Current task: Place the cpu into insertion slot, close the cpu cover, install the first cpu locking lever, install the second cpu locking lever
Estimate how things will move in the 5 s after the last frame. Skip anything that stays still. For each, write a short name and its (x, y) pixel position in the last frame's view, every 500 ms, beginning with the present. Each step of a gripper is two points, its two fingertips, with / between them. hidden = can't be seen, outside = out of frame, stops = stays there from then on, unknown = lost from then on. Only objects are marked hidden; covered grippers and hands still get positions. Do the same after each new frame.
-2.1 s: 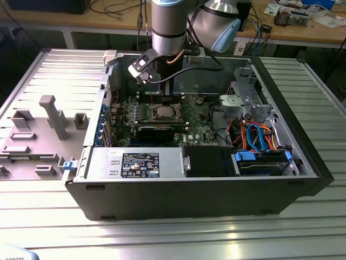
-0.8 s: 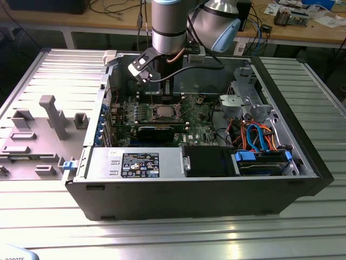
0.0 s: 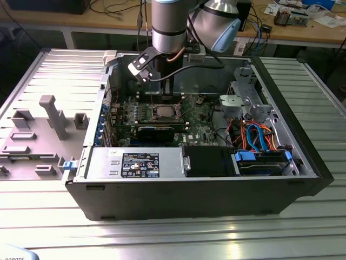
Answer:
gripper: (166, 103)/(166, 103) (166, 102)/(166, 101) (166, 101)/(166, 101) (166, 101)/(166, 101) (166, 101)/(166, 100) (166, 100)/(166, 100) (166, 100)/(166, 100) (166, 98)/(166, 98) (166, 97)/(166, 97) stops

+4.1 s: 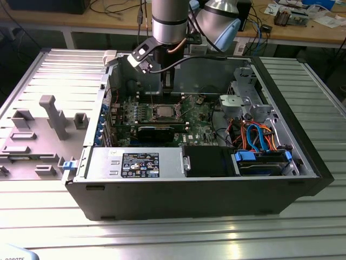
gripper: (167, 97)/(167, 97) (167, 95)/(167, 95) (167, 95)/(167, 94) (167, 95)/(167, 94) (167, 95)/(167, 94) (167, 95)/(167, 94) (168, 95)/(168, 94) (169, 95)/(169, 94) (170, 95)/(170, 95) (173, 95)/(173, 95) (178, 95)/(178, 95)

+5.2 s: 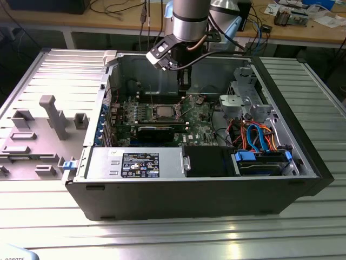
gripper: (181, 95)/(181, 95) (182, 96)/(182, 96) (182, 97)/(182, 96) (182, 97)/(182, 96) (182, 97)/(182, 96) (183, 97)/(183, 96) (184, 97)/(184, 96) (186, 97)/(186, 96) (187, 97)/(187, 97) stops

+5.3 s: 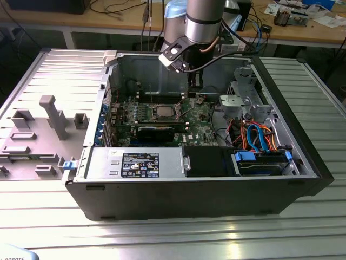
gripper: (191, 97)/(191, 97) (195, 97)/(195, 97) (199, 97)/(199, 97) (200, 100)/(200, 99) (200, 102)/(200, 102) (198, 103)/(198, 102) stops

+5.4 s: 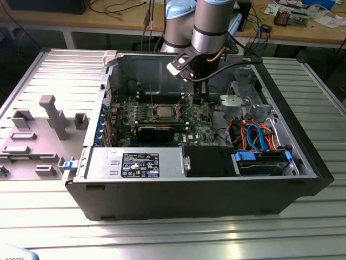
gripper: (196, 103)/(196, 102) (195, 103)/(195, 102) (194, 103)/(194, 102) (194, 103)/(194, 102) (193, 103)/(193, 102) (193, 103)/(193, 102) (193, 103)/(193, 102) (192, 103)/(192, 102) (190, 103)/(190, 102) (188, 103)/(188, 102) (187, 102)/(187, 102)

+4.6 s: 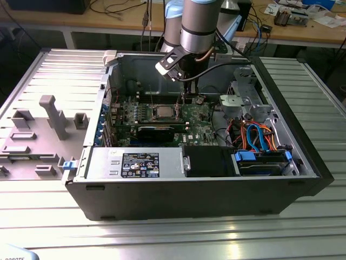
gripper: (187, 102)/(187, 102) (187, 102)/(187, 102) (187, 102)/(187, 102) (186, 102)/(186, 102) (185, 102)/(185, 102) (184, 102)/(184, 102) (184, 102)/(184, 102) (183, 102)/(183, 102) (182, 102)/(182, 102) stops

